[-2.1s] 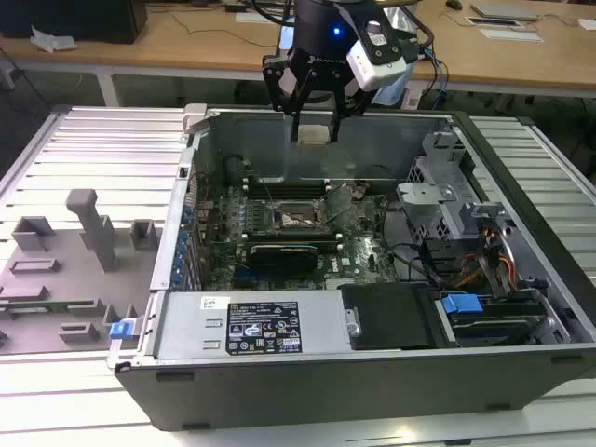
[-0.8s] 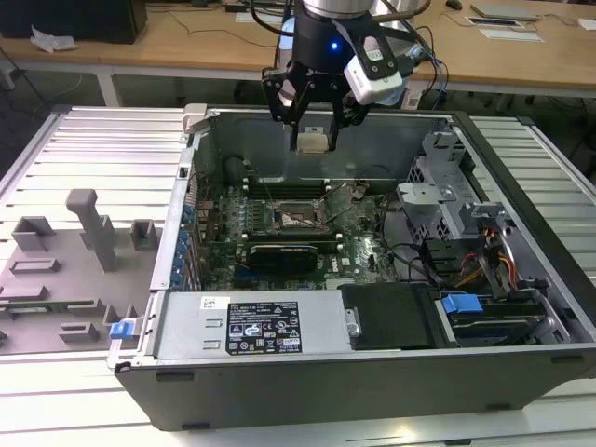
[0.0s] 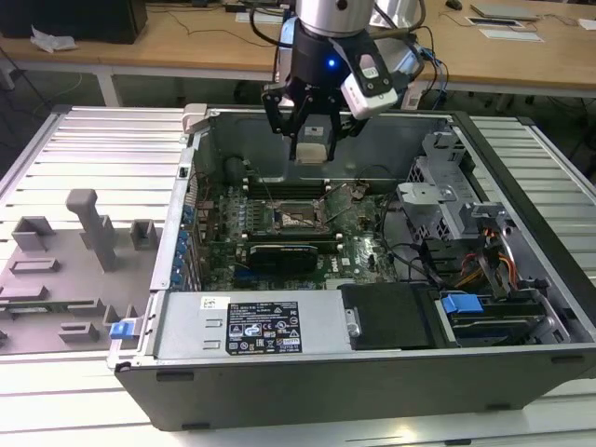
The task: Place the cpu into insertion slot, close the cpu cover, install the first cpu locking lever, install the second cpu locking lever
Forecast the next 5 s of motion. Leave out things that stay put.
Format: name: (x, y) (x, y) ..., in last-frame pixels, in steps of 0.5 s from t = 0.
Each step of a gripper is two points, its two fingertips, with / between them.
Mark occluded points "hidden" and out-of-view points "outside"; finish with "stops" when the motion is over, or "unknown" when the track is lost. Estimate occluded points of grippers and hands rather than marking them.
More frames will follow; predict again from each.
silver square CPU: (311, 154) (311, 158) (310, 163) (310, 165) (311, 167) (312, 167) (312, 168) (313, 170) stops
gripper: (326, 159)/(295, 158) (326, 164)/(295, 163) (325, 169)/(294, 167) (326, 171)/(295, 168) (327, 173)/(296, 168) (327, 175)/(298, 168) (328, 177)/(299, 168) (329, 179)/(301, 168) (329, 181)/(302, 169) stops

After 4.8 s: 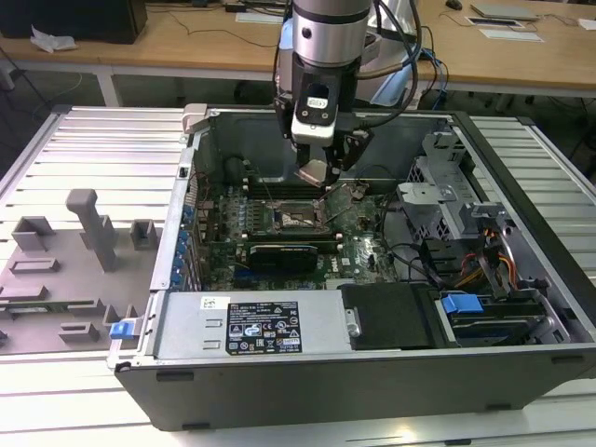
silver square CPU: (315, 173) (315, 175) (315, 177) (315, 180) (315, 183) (316, 185) (316, 186) (315, 188) (313, 189) (312, 190) (310, 193)
gripper: (329, 184)/(305, 169) (329, 187)/(308, 170) (328, 190)/(310, 172) (327, 192)/(312, 174) (326, 195)/(313, 175) (325, 197)/(315, 177) (324, 200)/(316, 179) (323, 202)/(317, 181) (320, 203)/(315, 182) (317, 205)/(313, 184) (315, 208)/(311, 187)

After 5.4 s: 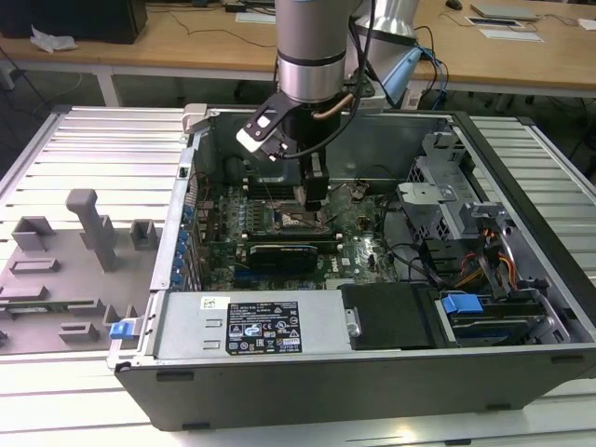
silver square CPU: (308, 196) (305, 199) (303, 202) (300, 205) (299, 208) (298, 210) stops
gripper: (312, 210)/(309, 190) (309, 212)/(305, 192) (306, 215)/(303, 195) (302, 218)/(300, 198) (300, 221)/(298, 202) (299, 222)/(297, 203) (298, 223)/(297, 203) stops

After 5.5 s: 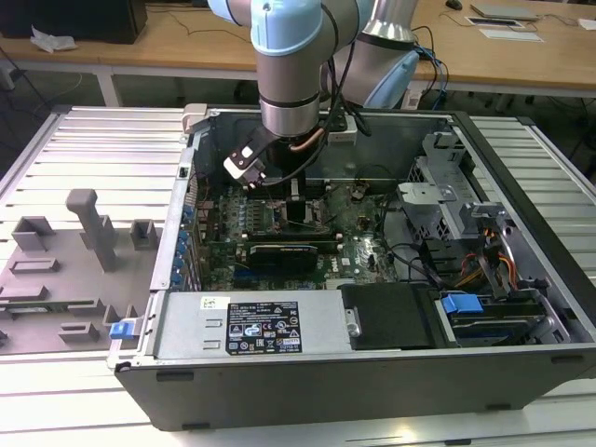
gripper: (297, 227)/(295, 208) (297, 227)/(295, 208) (297, 228)/(295, 206) (297, 226)/(295, 203) (297, 223)/(295, 201) (297, 218)/(296, 207) stops

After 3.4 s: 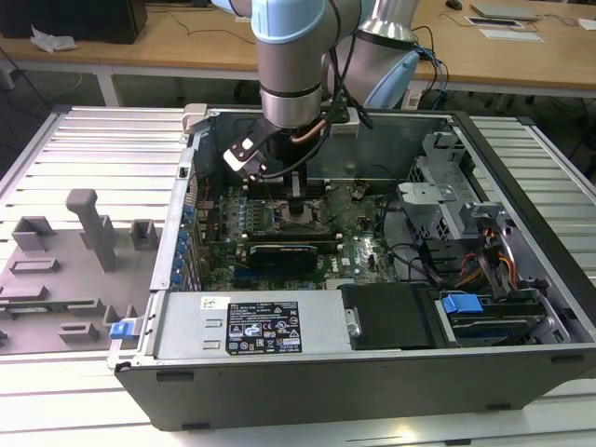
gripper: (297, 213)/(297, 212) (299, 214)/(299, 214) (299, 215)/(299, 215) (299, 215)/(299, 215) (299, 215)/(299, 215) (299, 211)/(299, 210) (300, 203)/(300, 203) (301, 192)/(301, 192) stops

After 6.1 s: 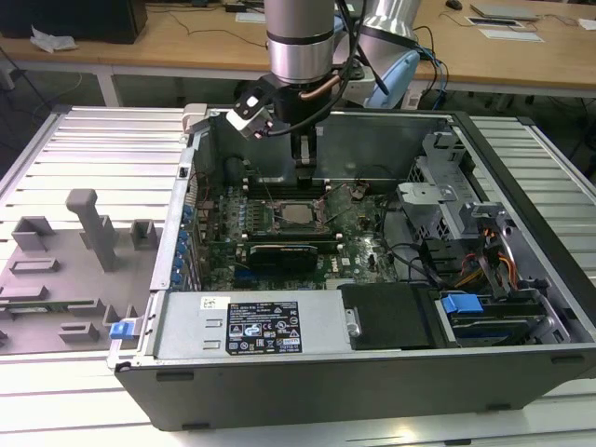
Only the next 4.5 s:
gripper: (304, 189)/(304, 188) (309, 189)/(309, 188) (314, 189)/(314, 188) (318, 189)/(318, 188) (324, 189)/(323, 188) (331, 189)/(331, 188) (338, 189)/(338, 188) (348, 188)/(347, 188) (358, 188)/(358, 188) (363, 191)/(363, 190)

